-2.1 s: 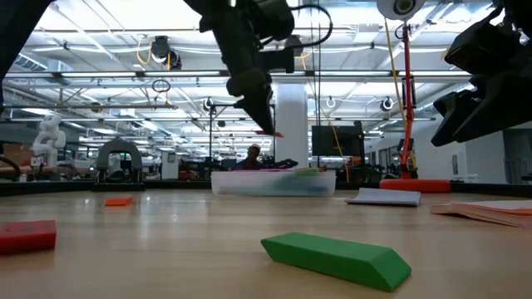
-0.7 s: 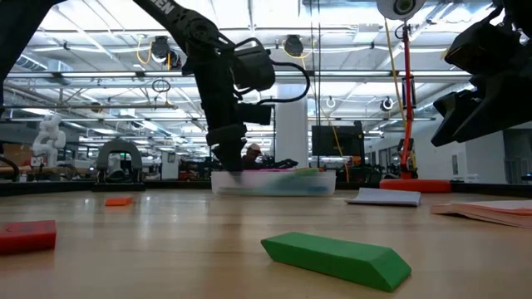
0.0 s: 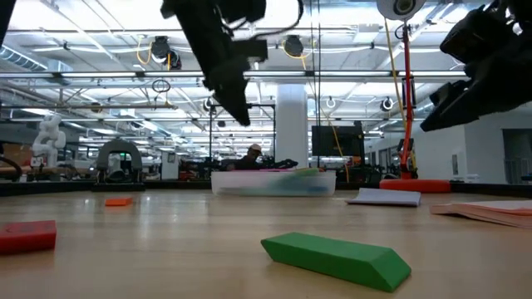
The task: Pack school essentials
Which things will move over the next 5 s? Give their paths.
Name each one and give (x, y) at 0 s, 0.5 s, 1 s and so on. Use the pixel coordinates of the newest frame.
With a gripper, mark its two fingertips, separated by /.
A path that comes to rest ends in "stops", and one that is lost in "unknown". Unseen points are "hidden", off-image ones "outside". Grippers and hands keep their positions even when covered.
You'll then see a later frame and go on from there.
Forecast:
green eraser: (337, 260) (337, 260) (337, 260) (337, 260) (337, 260) (337, 260) (339, 261) (351, 265) (358, 240) (341, 136) (318, 63)
robot's left gripper: (245, 125)/(248, 127) (253, 102)/(255, 99) (282, 40)/(280, 25) (287, 10)/outside (313, 88)/(277, 49) (341, 206)/(304, 226) (322, 249)/(290, 282) (323, 257)/(306, 277) (331, 245)/(316, 263) (328, 125)/(322, 130) (306, 57)/(304, 64)
robot's right gripper: (443, 116)/(426, 124) (431, 96)/(416, 109) (413, 57)/(400, 74) (403, 28)/(392, 48) (407, 35)/(394, 55) (406, 46)/(393, 64) (405, 45)/(393, 63) (405, 44)/(393, 62) (405, 44)/(393, 62) (404, 46)/(392, 63) (374, 44)/(368, 65)

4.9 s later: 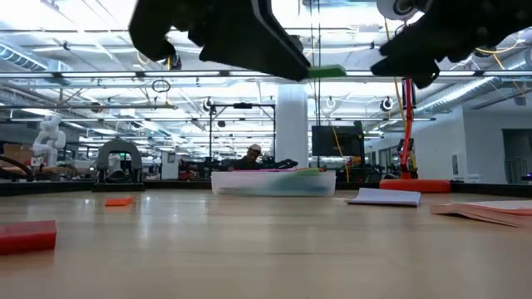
green eraser: (319, 72) (313, 28) (320, 13) (324, 11) (323, 15) (321, 22) (309, 42) (292, 72) (270, 99) (256, 128) hidden
robot's left gripper: (309, 68)/(307, 74) (303, 27)/(304, 30) (311, 20)/(315, 11) (316, 23)/(320, 6) (312, 25)/(316, 8) (311, 32)/(316, 12) (289, 41)/(303, 12) (246, 49)/(261, 37) (225, 73)/(238, 68) (205, 78)/(217, 70) (206, 87)/(217, 77)
robot's right gripper: (383, 51)/(375, 68) (372, 9)/(355, 26) (370, 22)/(353, 5) (361, 20)/outside (336, 25)/(329, 11) (333, 19)/(332, 18) (319, 40)/(319, 38) (292, 87)/(292, 86) (270, 98)/(270, 97) (256, 142)/(255, 141) (254, 141)/(251, 136)

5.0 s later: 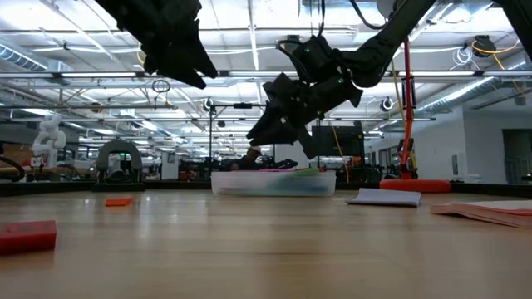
orange eraser: (119, 201) (119, 201) (119, 201) (119, 201) (119, 201) (118, 201) (127, 191) (137, 195) (136, 195) (148, 191) (210, 141)
robot's left gripper: (206, 87)/(217, 77) (193, 97)/(203, 89) (173, 109)/(168, 101) (138, 151)/(97, 156) (136, 186)/(83, 197) (132, 201)/(94, 207) (130, 201)/(113, 204) (147, 196)/(133, 198) (144, 195)/(138, 196) (156, 189)/(153, 189) (218, 137)/(217, 138)
robot's right gripper: (254, 141)/(251, 136) (264, 113)/(260, 106) (316, 74)/(312, 72) (345, 92)/(338, 93) stops

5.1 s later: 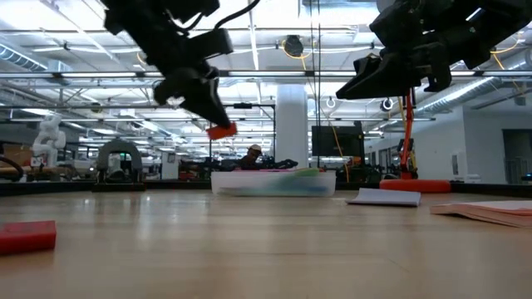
orange eraser: (222, 131) (245, 149) (241, 162) (239, 169) (239, 177) hidden hidden hidden hidden hidden hidden
robot's left gripper: (229, 128)/(228, 129) (251, 143)/(251, 145) (249, 157)/(249, 159) (244, 161)/(245, 162) (246, 158)/(248, 162) (250, 125)/(253, 126) (214, 99)/(208, 92) (153, 88)/(109, 60) (93, 170)/outside (87, 220)/outside (50, 247)/outside
robot's right gripper: (347, 93)/(339, 93) (346, 93)/(339, 93) (344, 95)/(338, 95) (344, 95)/(338, 95) (344, 95)/(338, 95) (345, 97)/(340, 97) (345, 95)/(341, 99) (358, 80)/(352, 89) (374, 54)/(365, 67) stops

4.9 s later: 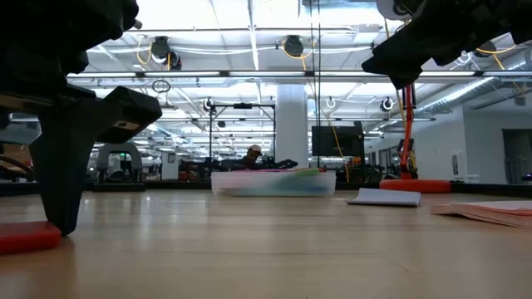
red eraser: (27, 238) (35, 237) (72, 215) (168, 155) (230, 131) hidden hidden hidden hidden hidden hidden
robot's left gripper: (50, 246)/outside (51, 247)/outside (82, 219)/(39, 226) (189, 141)/(174, 140) (249, 115)/(245, 115) (262, 125)/(261, 127) (254, 141)/(255, 143) (244, 157)/(245, 159) (245, 156)/(248, 159) (283, 121)/(286, 122) (329, 104)/(331, 101)
robot's right gripper: (375, 52)/(366, 64) (375, 52)/(366, 64) (375, 52)/(366, 64) (381, 68)/(372, 78) (388, 91)/(378, 96) (387, 98)/(376, 99) (370, 106)/(362, 104) (366, 111)/(359, 108) (368, 114)/(362, 111) (390, 139)/(382, 136) (421, 163)/(399, 151)

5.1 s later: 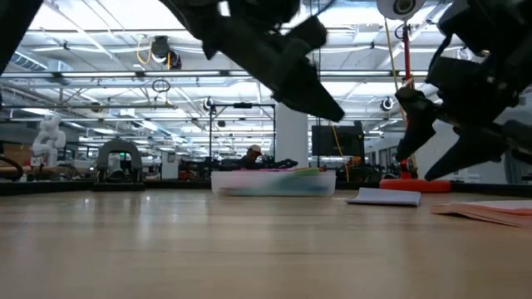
lavender sticky note pad: (385, 197) (385, 197) (385, 197) (385, 197) (385, 197) (386, 195) (378, 192) (372, 180) (366, 164) (365, 160) (352, 149)
robot's left gripper: (339, 117)/(341, 115) (359, 164)/(362, 163) (359, 187)/(363, 193) (361, 192)/(363, 200) (361, 193)/(363, 201) (362, 192)/(363, 201) (363, 154)/(366, 160) (365, 123)/(364, 132) (356, 134)/(357, 142) (358, 141)/(359, 145) (347, 134)/(347, 134)
robot's right gripper: (426, 172)/(400, 156) (439, 192)/(408, 171) (433, 191)/(404, 167) (434, 200)/(404, 175) (425, 203)/(402, 184) (422, 201)/(411, 192) (416, 196)/(416, 195) (405, 175)/(405, 175) (397, 156)/(397, 156) (395, 150)/(395, 150) (396, 148)/(385, 143)

